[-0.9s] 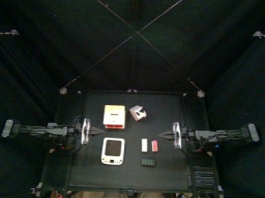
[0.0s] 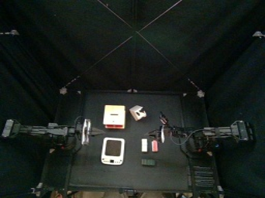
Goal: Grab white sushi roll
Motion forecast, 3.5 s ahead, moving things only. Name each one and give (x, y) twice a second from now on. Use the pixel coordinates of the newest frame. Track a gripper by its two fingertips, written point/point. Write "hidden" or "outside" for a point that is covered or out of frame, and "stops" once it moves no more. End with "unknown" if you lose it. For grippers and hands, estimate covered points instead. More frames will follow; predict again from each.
robot's right gripper: (147, 135)/(147, 134) (146, 138)/(146, 137) (151, 134)/(151, 134) (146, 141)/(149, 141) (139, 144)/(147, 141) (140, 146)/(148, 143) (140, 146)/(148, 144) (140, 146)/(146, 144)

